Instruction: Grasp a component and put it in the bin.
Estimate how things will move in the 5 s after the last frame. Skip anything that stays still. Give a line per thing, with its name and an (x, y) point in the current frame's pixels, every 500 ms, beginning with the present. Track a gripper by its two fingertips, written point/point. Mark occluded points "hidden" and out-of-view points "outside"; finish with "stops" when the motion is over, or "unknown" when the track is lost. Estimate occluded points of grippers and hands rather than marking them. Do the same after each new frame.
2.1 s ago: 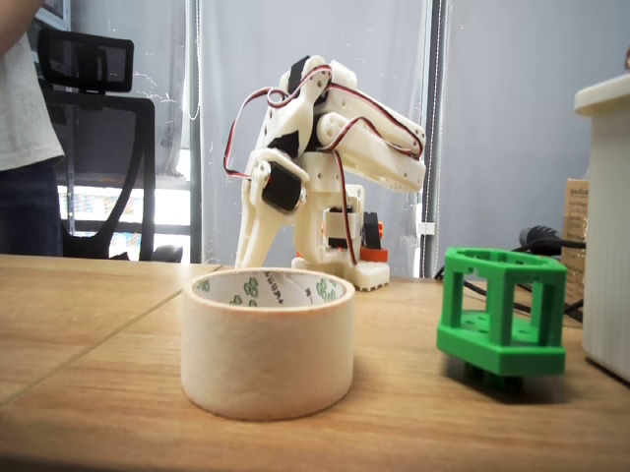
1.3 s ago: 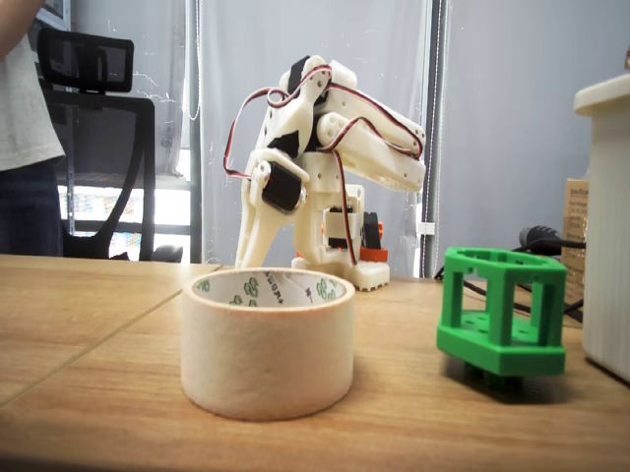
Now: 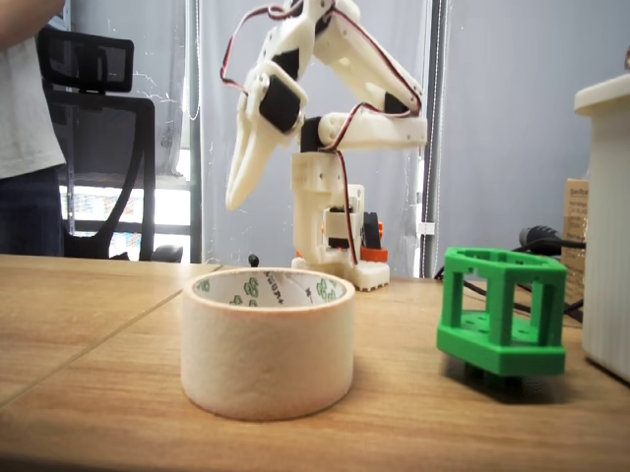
green hexagonal plastic component: (501, 317) (501, 317) (501, 317) (501, 317) (516, 317) (534, 317) (522, 316) (510, 319) (504, 282) (498, 244) (436, 166)
white robot gripper: (227, 206)/(231, 208) (262, 131)/(267, 133) (330, 176)/(363, 180) (399, 220)/(459, 228) (447, 247)/(512, 253) (466, 261)/(537, 265) (445, 283)/(503, 288) (436, 308)/(474, 312) (446, 246)/(480, 249) (457, 184)/(485, 187) (410, 97)/(437, 97)

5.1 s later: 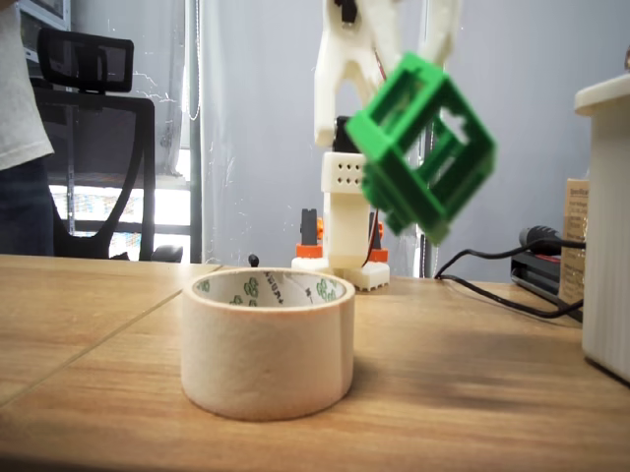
green hexagonal plastic component: (421, 148) (289, 136) (247, 159) (253, 209) (255, 237) (257, 244) (260, 252) (264, 265) (268, 278) stops
white robot gripper: (398, 79)/(424, 78) (282, 65)/(296, 79) (244, 93)/(248, 112) (246, 142)/(250, 161) (249, 173)/(258, 191) (252, 187)/(273, 202) (258, 193)/(290, 205) (273, 169)/(311, 171) (287, 146)/(333, 138) outside outside

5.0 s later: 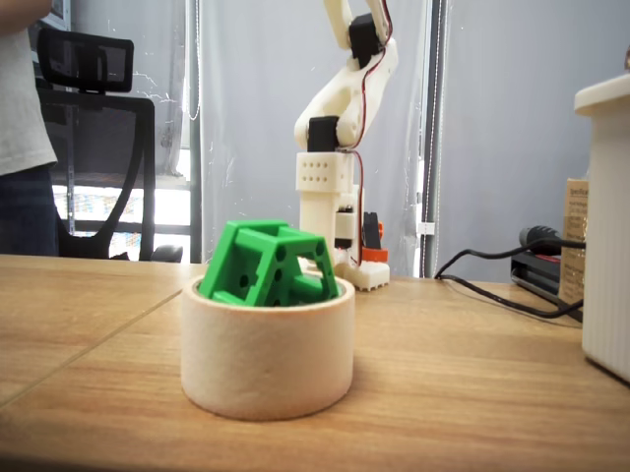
white robot gripper: outside outside (205, 189)/(209, 193) (195, 243)/(199, 246) (195, 257)/(200, 260) stops

